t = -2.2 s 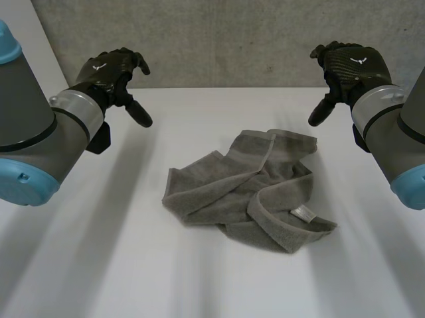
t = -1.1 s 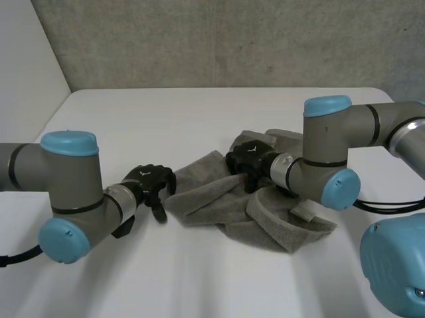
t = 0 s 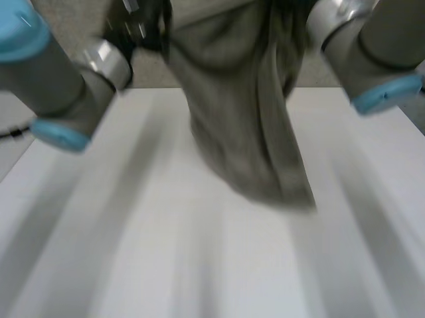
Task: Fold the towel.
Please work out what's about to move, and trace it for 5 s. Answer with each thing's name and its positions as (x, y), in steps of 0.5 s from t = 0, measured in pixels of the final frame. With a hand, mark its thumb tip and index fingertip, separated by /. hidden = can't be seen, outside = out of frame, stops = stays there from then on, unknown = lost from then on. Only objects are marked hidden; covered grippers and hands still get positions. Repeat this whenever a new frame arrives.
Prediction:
grey towel: (244, 89) (232, 138) (231, 146) (229, 154) (229, 155) (225, 154) stops
left robot hand: (159, 48)/(167, 36) (167, 142)/(175, 127) (168, 150)/(176, 136) (169, 158)/(177, 146) (163, 160)/(170, 149) (162, 164)/(169, 153) (164, 183)/(175, 158) (164, 199)/(176, 164) (162, 195)/(171, 170) (160, 184)/(167, 174) (159, 183)/(165, 171)
right robot hand: (287, 10)/(276, 0) (261, 140)/(250, 126) (264, 166)/(251, 148) (267, 191)/(252, 171) (270, 192)/(255, 175) (263, 195)/(251, 180) (278, 167)/(269, 155) (309, 155)/(299, 144) (320, 161)/(310, 150) (319, 164)/(309, 154) (320, 160)/(310, 148)

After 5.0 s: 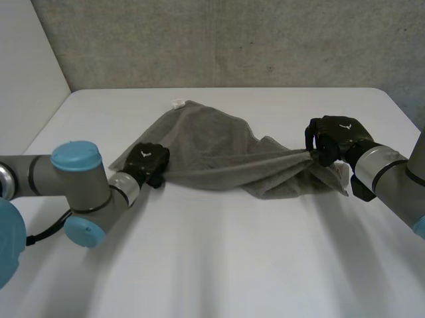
grey towel: (224, 153) (251, 103) (226, 117) (201, 132) (183, 140) (175, 139) (175, 138) (236, 119) (219, 158) (219, 151) (218, 144)
left robot hand: (159, 183)/(165, 171) (101, 54)/(105, 36) (111, 77)/(114, 61) (121, 100)/(124, 85) (122, 116)/(125, 101) (108, 122)/(113, 106) (106, 121)/(112, 105) (95, 97)/(95, 82) (114, 122)/(118, 108) (116, 136)/(120, 122) (117, 151)/(121, 137)
right robot hand: (320, 160)/(310, 148) (362, 54)/(348, 44) (317, 106)/(303, 83) (273, 157)/(259, 122) (240, 185)/(228, 149) (226, 178)/(218, 160) (220, 156)/(211, 138) (359, 45)/(341, 28) (327, 91)/(315, 78) (333, 108)/(323, 95) (339, 125)/(330, 112)

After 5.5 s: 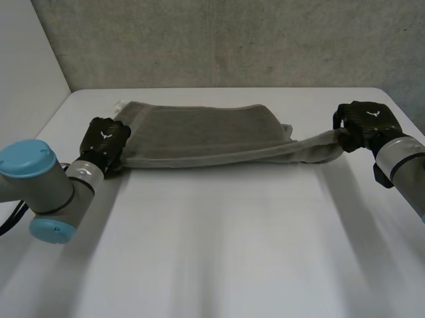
grey towel: (218, 136) (223, 134) (224, 120) (211, 106) (218, 62) (218, 115) (217, 133) (225, 143) (231, 153) (230, 165) (230, 165)
left robot hand: (118, 166)/(122, 151) (114, 164)/(121, 148) (85, 105)/(91, 89) (60, 23)/(68, 5) outside (102, 100)/(108, 86) (97, 110)/(102, 97) (113, 112)/(118, 101) (127, 118)/(133, 102) (133, 138)/(139, 99) (127, 165)/(133, 121)
right robot hand: (345, 142)/(337, 129) (359, 140)/(355, 126) (378, 92)/(371, 77) (402, 32)/(390, 15) outside (353, 93)/(342, 79) (368, 107)/(358, 93) (362, 112)/(353, 96) (352, 118)/(345, 95) (339, 139)/(329, 92) (346, 187)/(331, 146)

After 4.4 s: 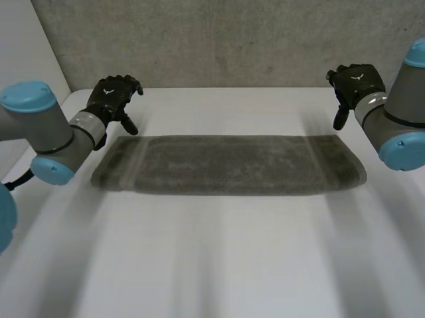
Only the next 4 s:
grey towel: (230, 165) (230, 165) (232, 165) (238, 168) (243, 171) (244, 173) (227, 173) (217, 173) (216, 175)
left robot hand: (135, 132)/(141, 93) (127, 164)/(133, 120) (126, 170)/(129, 126) (126, 171)/(130, 127) (127, 172)/(132, 129) (128, 172)/(134, 128) (129, 165)/(134, 121) (147, 170)/(153, 127) (193, 194)/(199, 153)
right robot hand: (337, 127)/(329, 79) (343, 189)/(328, 142) (355, 182)/(344, 160) (340, 191)/(327, 163) (326, 201)/(311, 167) (304, 208)/(286, 169) (250, 203)/(227, 163) (226, 200)/(204, 157) (248, 198)/(236, 152)

